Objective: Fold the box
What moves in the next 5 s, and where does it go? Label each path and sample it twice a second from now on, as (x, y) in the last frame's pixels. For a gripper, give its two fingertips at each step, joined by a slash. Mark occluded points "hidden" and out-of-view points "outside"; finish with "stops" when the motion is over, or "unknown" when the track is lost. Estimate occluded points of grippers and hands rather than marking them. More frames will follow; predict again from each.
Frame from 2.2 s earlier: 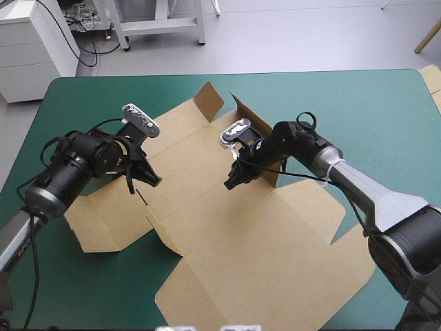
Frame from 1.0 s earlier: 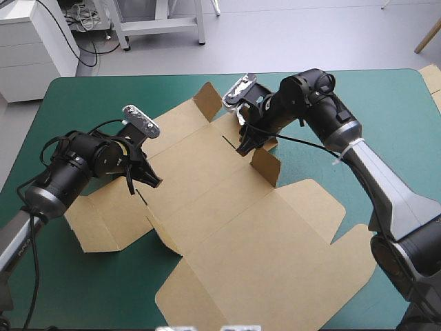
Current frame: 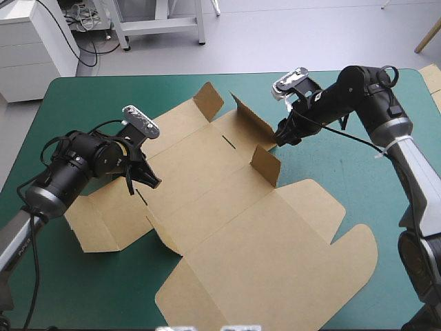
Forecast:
left gripper: (158, 185)/(132, 194) (158, 185)/(132, 194) (158, 185)/(132, 194) (158, 185)/(132, 194) (158, 183)/(132, 193) (157, 178)/(129, 191) (154, 175)/(125, 192) (152, 173)/(121, 192) stops
right gripper: (276, 141)/(293, 143) (267, 152)/(283, 152) (257, 163)/(273, 161) (254, 167)/(267, 166) (254, 167)/(265, 168) (259, 160)/(266, 157) (251, 165)/(253, 156) (241, 173)/(236, 159) (240, 173)/(235, 154) (239, 161)/(228, 143) (274, 137)/(274, 127)

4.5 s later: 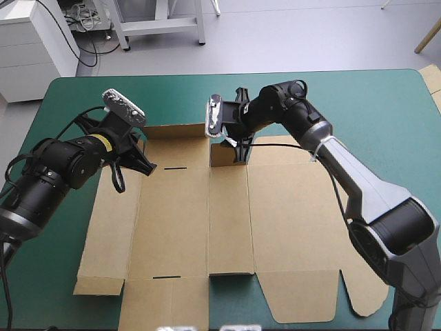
left gripper: (152, 172)/(121, 191) (152, 171)/(121, 191) (152, 170)/(121, 190) (142, 172)/(111, 189) (130, 174)/(99, 187) (95, 175)/(68, 186) (59, 176)/(36, 190) (44, 187)/(20, 201) (72, 207)/(49, 223) (95, 229)/(73, 243) (116, 237)/(95, 247)
right gripper: (238, 161)/(227, 143) (273, 137)/(273, 127) (308, 114)/(319, 111) (321, 137)/(334, 135) (330, 171)/(342, 168) (334, 193)/(346, 189) stops

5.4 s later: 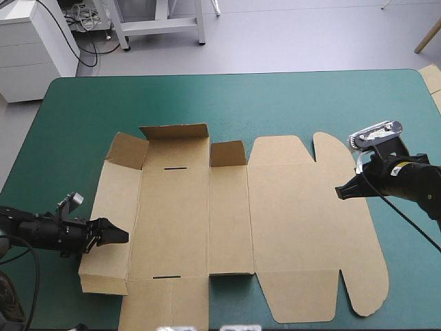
brown cardboard box: (225, 224) (222, 222) (219, 220) (220, 216) (224, 210) (227, 209) (227, 214) (229, 219) (231, 222) stops
left gripper: (128, 237)/(110, 246) (121, 239)/(107, 244) (114, 241)/(103, 243) (119, 223)/(111, 222) (134, 191)/(125, 189) (152, 172)/(143, 164) (175, 170)/(165, 153) (186, 167)/(178, 145) (188, 162)/(183, 140) stops
right gripper: (336, 193)/(348, 188) (337, 194)/(348, 189) (337, 194)/(349, 189) (338, 195)/(351, 189) (341, 196)/(356, 188) (344, 197)/(361, 188) (347, 197)/(366, 188) (349, 196)/(369, 187) (349, 196)/(369, 187) (350, 186)/(369, 173) (350, 143)/(364, 125)

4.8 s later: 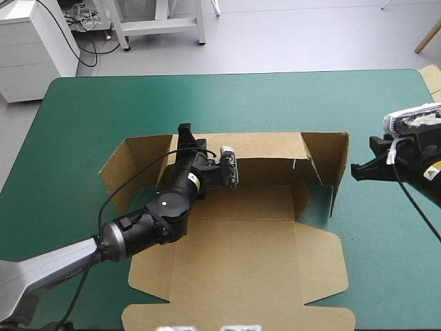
right gripper: (352, 172)/(371, 153) (348, 106)/(356, 90) (323, 87)/(333, 89) (311, 95)/(320, 105) (309, 118)/(317, 130) (312, 138)/(322, 148) (312, 163)/(323, 170) (309, 184)/(322, 193) (298, 190)/(314, 200) (290, 198)/(301, 198) (291, 204)/(293, 190)

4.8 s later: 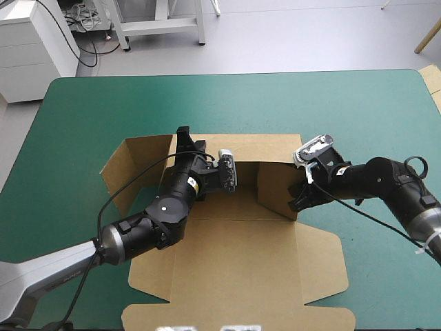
brown cardboard box: (229, 227) (231, 227) (236, 227) (247, 228) (247, 228) (247, 228) (247, 228) (250, 228) (253, 228) (255, 217) (257, 211)
left gripper: (186, 161)/(183, 141) (188, 159)/(193, 139) (198, 162)/(210, 145) (228, 205)/(240, 169) (211, 239)/(222, 172) (144, 184)/(180, 169) (92, 154)/(126, 135) (85, 175)/(118, 153) (87, 181)/(119, 158) stops
right gripper: (291, 206)/(291, 191) (291, 201)/(296, 187) (292, 197)/(301, 183) (296, 193)/(306, 181) (296, 193)/(306, 181) (296, 193)/(306, 181) (296, 193)/(307, 181) (298, 191)/(308, 181) (302, 187)/(314, 181) (289, 164)/(304, 168) (288, 129)/(301, 135)

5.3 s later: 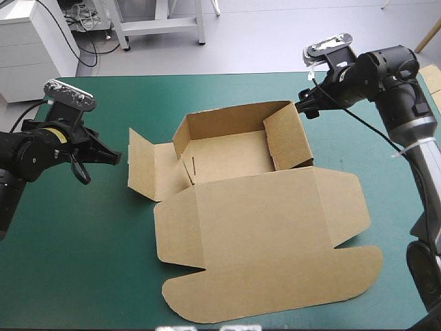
brown cardboard box: (256, 210) (256, 210) (256, 210) (258, 211) (261, 212) (263, 213) (286, 193) (305, 170) (314, 153) (293, 153) (271, 153)
left gripper: (87, 182)/(119, 159) (87, 182)/(119, 159) (87, 182)/(119, 159) (87, 182)/(119, 159) (87, 182)/(119, 159) (87, 182)/(119, 159) (88, 183)/(119, 160) (87, 183)/(118, 160) (87, 181)/(117, 159) (97, 173)/(119, 156) (106, 166)/(120, 152)
right gripper: (296, 108)/(309, 115) (285, 116)/(296, 124) (277, 127)/(287, 136) (273, 133)/(287, 141) (271, 134)/(292, 140) (271, 134)/(293, 140) (304, 112)/(323, 116) (343, 96)/(361, 99) (372, 85)/(390, 87) (357, 83)/(375, 85) (342, 81)/(359, 83)

